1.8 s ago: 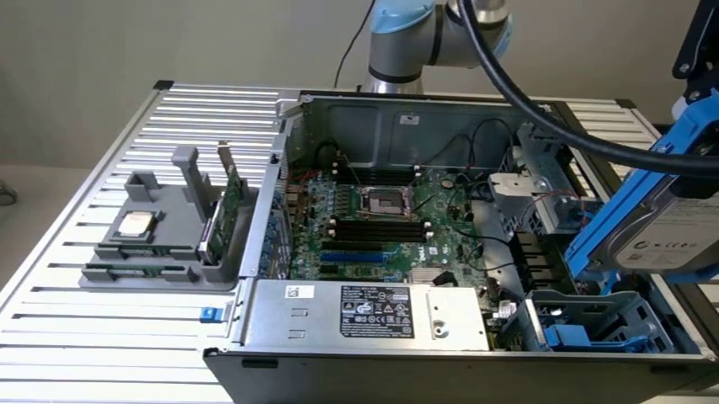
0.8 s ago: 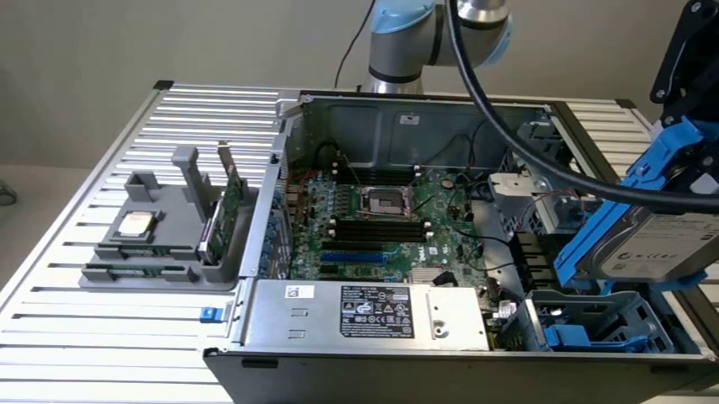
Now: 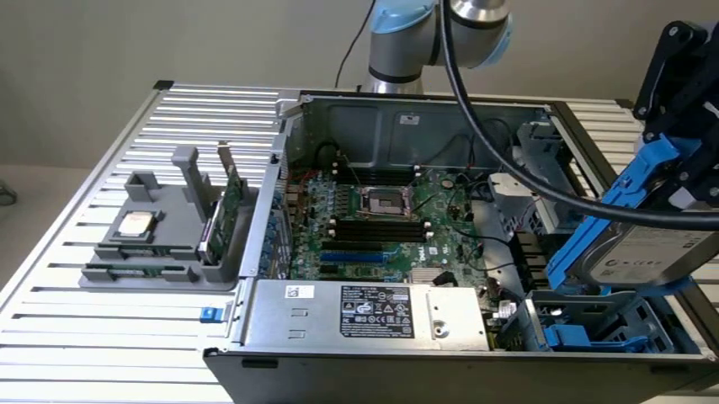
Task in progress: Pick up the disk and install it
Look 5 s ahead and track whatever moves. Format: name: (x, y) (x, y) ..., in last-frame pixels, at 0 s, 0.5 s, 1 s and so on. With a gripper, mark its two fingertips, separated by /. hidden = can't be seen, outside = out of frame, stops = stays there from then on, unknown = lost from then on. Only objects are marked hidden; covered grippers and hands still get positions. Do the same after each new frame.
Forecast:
hard disk in blue caddy: (664, 226) (662, 232) (659, 239) (659, 239) (659, 239) (658, 241) (654, 245) (648, 250) (645, 253) (643, 256) (640, 259)
gripper: (627, 192)/(643, 216) (623, 201)/(639, 225) (621, 208)/(638, 232) (621, 208)/(638, 232) (621, 208)/(638, 232) (621, 208)/(637, 233) (616, 215)/(631, 239) (611, 221)/(626, 245) (609, 223)/(624, 247) (608, 226)/(622, 251) (604, 230)/(619, 254)

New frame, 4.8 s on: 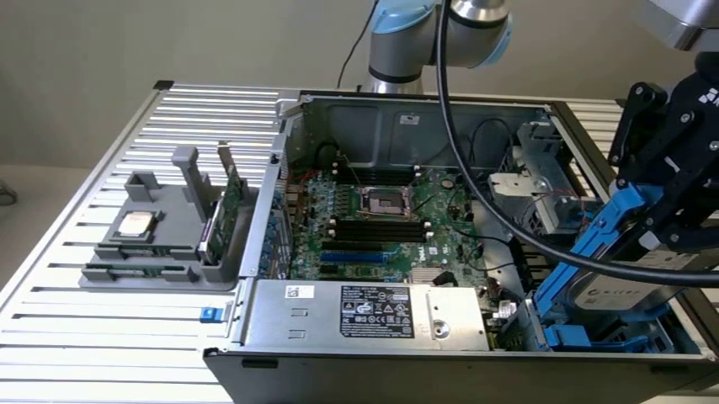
hard disk in blue caddy: (641, 258) (639, 261) (637, 263) (637, 263) (637, 265) (643, 260) (650, 252) (660, 244) (662, 245) (660, 247) (655, 250)
gripper: (606, 229)/(620, 253) (603, 232)/(617, 256) (602, 235)/(616, 259) (601, 238)/(615, 262) (602, 239)/(616, 263) (603, 237)/(617, 261) (618, 221)/(633, 245) (624, 213)/(640, 237) (626, 215)/(643, 239) (622, 217)/(638, 242) (619, 221)/(634, 245)

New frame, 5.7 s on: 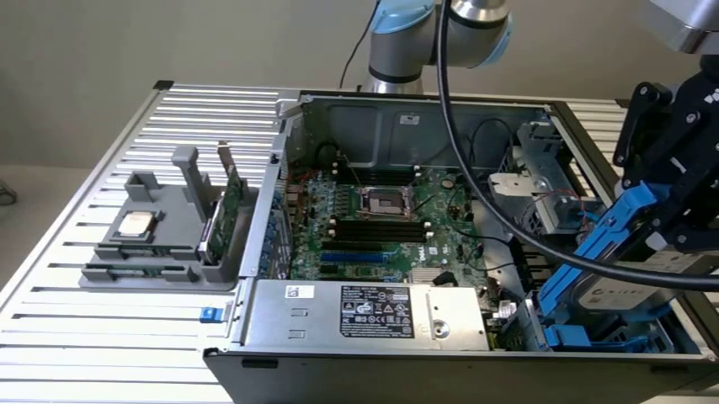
gripper: (612, 229)/(627, 253) (609, 231)/(624, 255) (607, 232)/(621, 256) (606, 233)/(620, 257) (606, 232)/(621, 257) (607, 233)/(622, 257) (606, 234)/(620, 258) (604, 236)/(618, 260) stops

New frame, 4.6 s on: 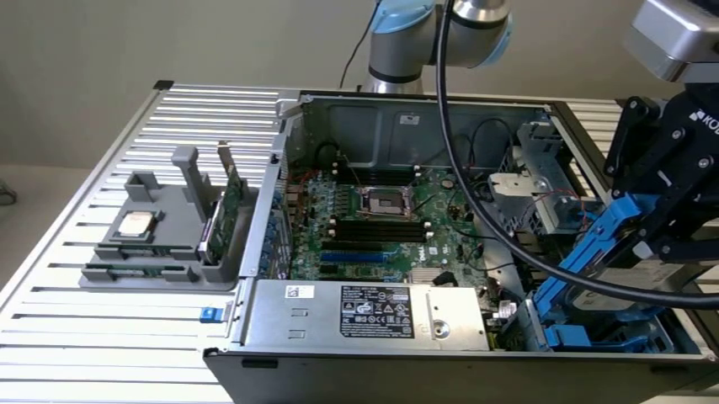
hard disk in blue caddy: (637, 264) (636, 264) (637, 262) (638, 260) (637, 262) (636, 265) (635, 267) (633, 270) (624, 280) (606, 302) (594, 314)
gripper: (602, 237)/(616, 261) (601, 236)/(614, 260) (603, 232)/(616, 256) (603, 232)/(617, 256) (604, 232)/(618, 256) (604, 234)/(618, 258) (601, 237)/(614, 262) (598, 241)/(611, 265) (597, 243)/(610, 267) (595, 239)/(612, 271) (592, 229)/(620, 280)

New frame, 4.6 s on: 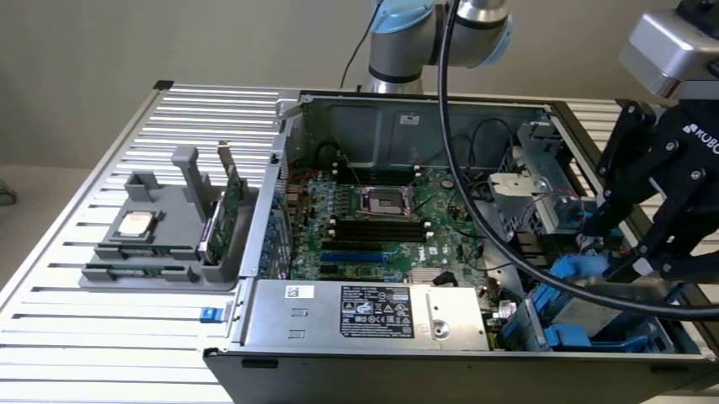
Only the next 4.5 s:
hard disk in blue caddy: (602, 306) (592, 316) (582, 326) (574, 334) stops
gripper: (594, 237)/(614, 273) (591, 228)/(621, 281) (591, 226)/(622, 283) (591, 225)/(623, 283) (599, 215)/(633, 273) (607, 205)/(643, 263) (612, 214)/(637, 255) (633, 228)/(642, 243) (657, 236)/(657, 236) (668, 238)/(668, 239)

